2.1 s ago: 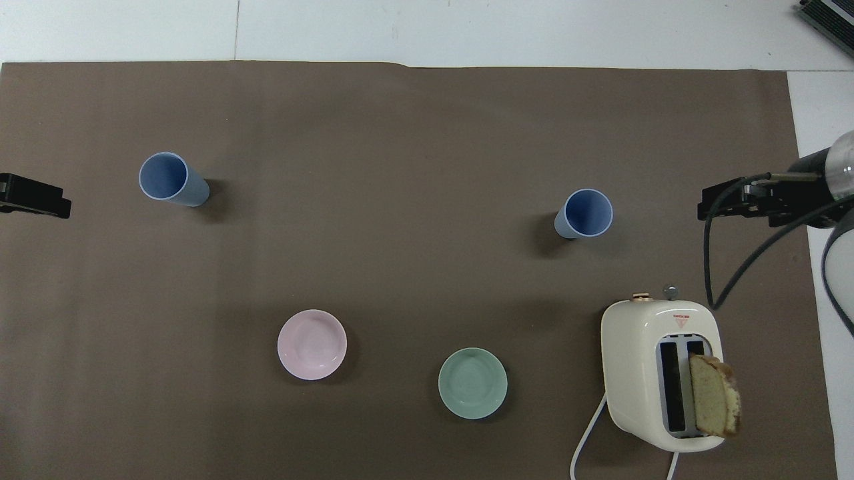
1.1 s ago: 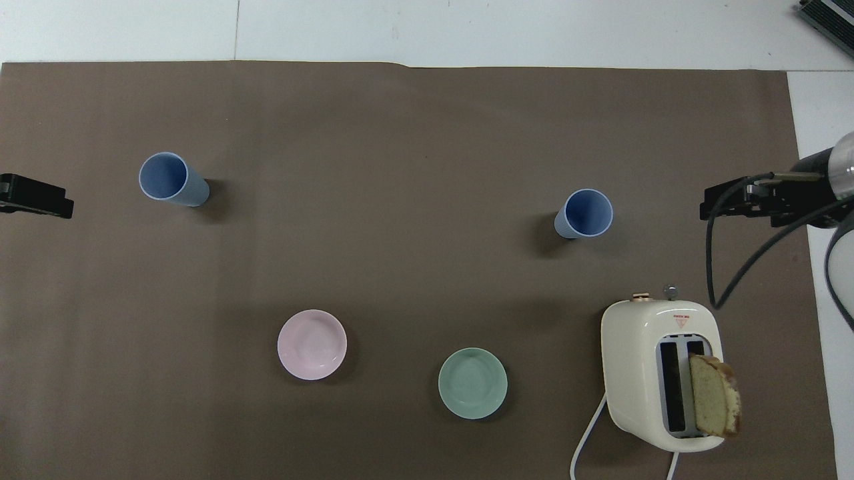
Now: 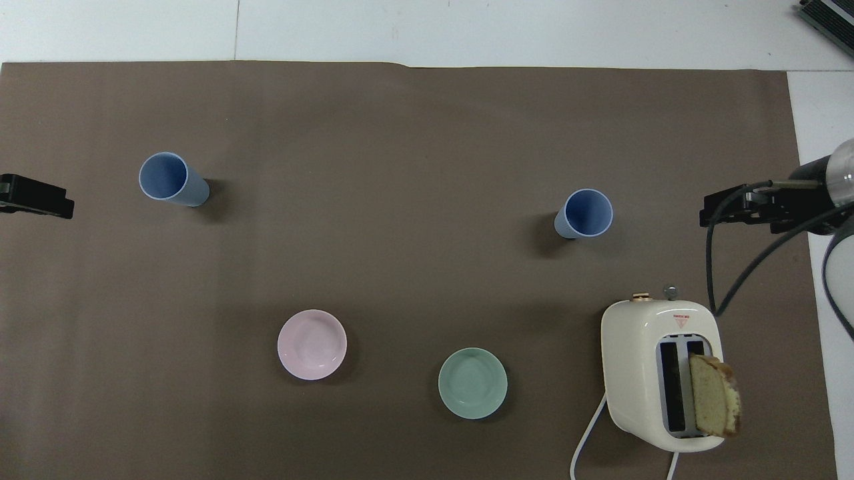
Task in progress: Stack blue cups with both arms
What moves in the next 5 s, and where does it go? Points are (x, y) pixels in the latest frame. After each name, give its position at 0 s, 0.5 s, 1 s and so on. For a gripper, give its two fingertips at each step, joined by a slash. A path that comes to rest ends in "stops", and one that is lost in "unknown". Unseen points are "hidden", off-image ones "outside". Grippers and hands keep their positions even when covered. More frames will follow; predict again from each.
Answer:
blue cup: (173, 180) (173, 180) (173, 180) (173, 180) (173, 180) (173, 180) (173, 180) (173, 180) (173, 180) (173, 180) (207, 175)
robot's left gripper: (64, 209)/outside (64, 208)/outside (64, 208)/outside (64, 206)/outside (66, 193)/outside (90, 173)/(18, 170) (117, 172)/(56, 170) (146, 171)/(92, 171) (163, 169)/(117, 170) (165, 175)/(139, 177) (154, 172)/(152, 173)

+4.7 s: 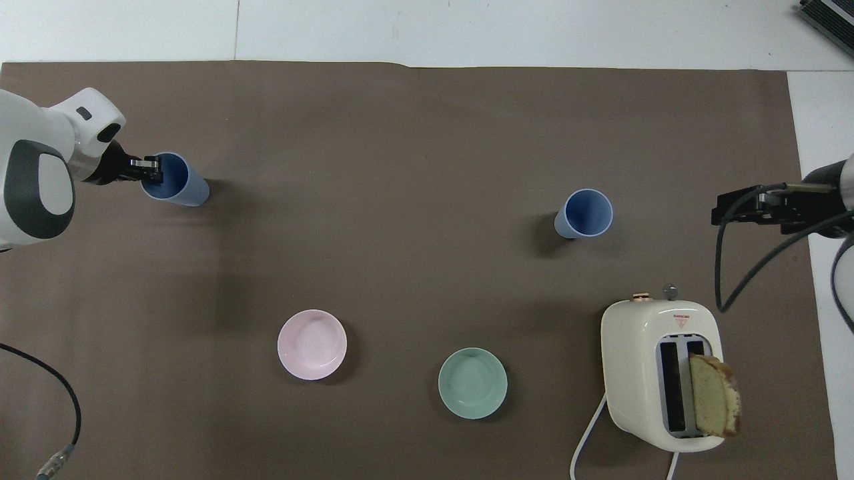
blue cup: (175, 180) (230, 171) (308, 178) (390, 212) (419, 235) stops
blue cup: (583, 215) (583, 215) (583, 215) (583, 215) (583, 215) (583, 215) (583, 215) (583, 215) (583, 215) (575, 212) (556, 196)
robot's left gripper: (157, 177)/(149, 177) (171, 165)/(169, 165) (283, 174)/(281, 175) (383, 220)/(381, 220) (401, 229)/(384, 231) (370, 210)/(318, 215) (246, 185)/(184, 185) (133, 175)/(59, 171) (92, 185)/(17, 177) (86, 207)/(12, 200) (82, 213)/(7, 205)
robot's right gripper: (782, 225)/(716, 217) (782, 225)/(717, 217) (782, 225)/(717, 217) (783, 226)/(718, 217) (788, 226)/(722, 217) (773, 217)/(709, 209) (695, 200)/(641, 196) (649, 209)/(600, 208) (623, 216)/(593, 217) (601, 214)/(598, 214) (578, 200)/(576, 200)

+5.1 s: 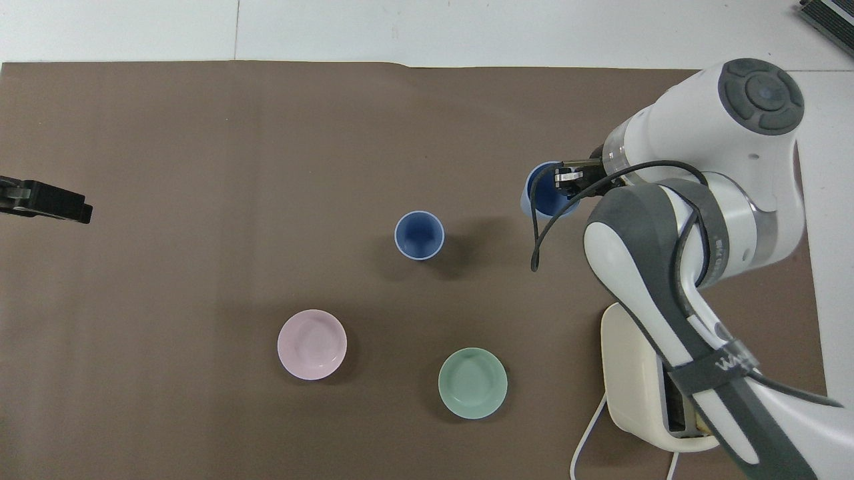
blue cup: (551, 191) (484, 188) (436, 202) (423, 209) (419, 220) (418, 225) (415, 232) stops
robot's right gripper: (575, 195)/(572, 195) (514, 191)/(511, 191) (463, 205)/(460, 204) (452, 212)/(449, 212) (447, 223)/(444, 223) (447, 229)/(444, 228) (441, 235)/(437, 235) (464, 236)/(419, 233) (581, 217)/(519, 211) (743, 205)/(670, 199) (771, 206)/(697, 203)

